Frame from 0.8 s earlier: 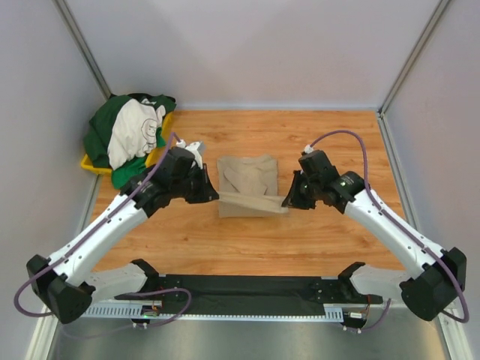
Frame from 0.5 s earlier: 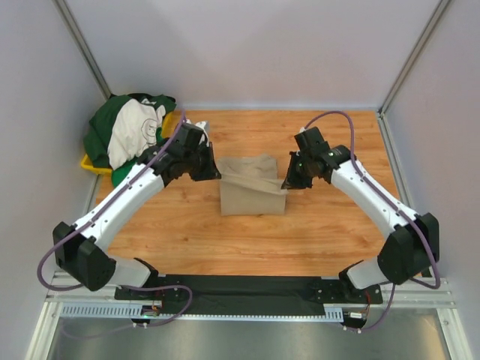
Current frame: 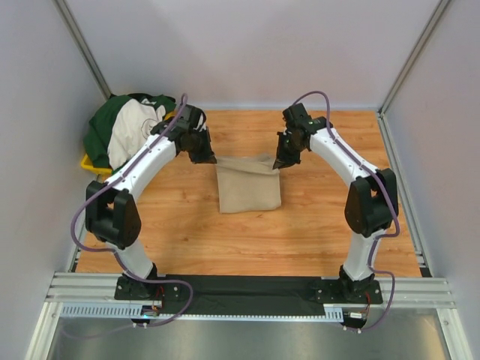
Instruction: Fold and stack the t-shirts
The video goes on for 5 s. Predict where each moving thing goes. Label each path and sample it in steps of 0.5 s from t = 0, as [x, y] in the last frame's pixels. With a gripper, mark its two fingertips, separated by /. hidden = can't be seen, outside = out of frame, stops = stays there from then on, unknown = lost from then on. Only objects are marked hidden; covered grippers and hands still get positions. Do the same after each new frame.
beige t-shirt: [248, 184] [246, 176] [231, 171] [230, 171] [231, 177] [232, 191] [232, 196] [231, 194] [228, 186] stops
robot's left gripper: [215, 161]/[215, 161] [213, 153]/[213, 153] [198, 156]/[200, 155] [210, 129]/[220, 127] [232, 154]/[240, 153] [224, 152]/[232, 151] [212, 144]/[221, 143] [218, 190]/[224, 189] [213, 161]/[223, 162] [177, 178]/[191, 180] [171, 208]/[184, 209]
robot's right gripper: [276, 168]/[277, 168] [271, 156]/[271, 156] [272, 151]/[287, 156] [249, 158]/[253, 159] [249, 183]/[251, 185] [237, 201]/[247, 204] [248, 199]/[255, 201] [247, 226]/[248, 226] [239, 226]/[254, 225] [256, 179]/[277, 182] [252, 172]/[268, 177]

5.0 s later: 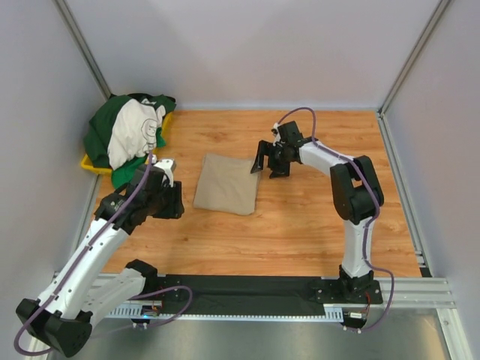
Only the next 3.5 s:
beige t-shirt: [227, 184] [229, 183] [312, 159] [347, 137] [360, 124] stops
robot's left gripper: [171, 209]/[184, 210] [173, 208]/[185, 209] [176, 208]/[187, 209] [178, 210]/[189, 211] [178, 211]/[189, 212] [188, 189]/[199, 189] [191, 143]/[202, 135] [172, 138]/[184, 123]
robot's right gripper: [252, 172]/[269, 177] [258, 173]/[258, 173] [333, 145]/[333, 145] [372, 130]/[372, 130] [379, 104]/[381, 104] [363, 117]/[386, 118] [315, 131]/[341, 139] [293, 159]/[319, 167]

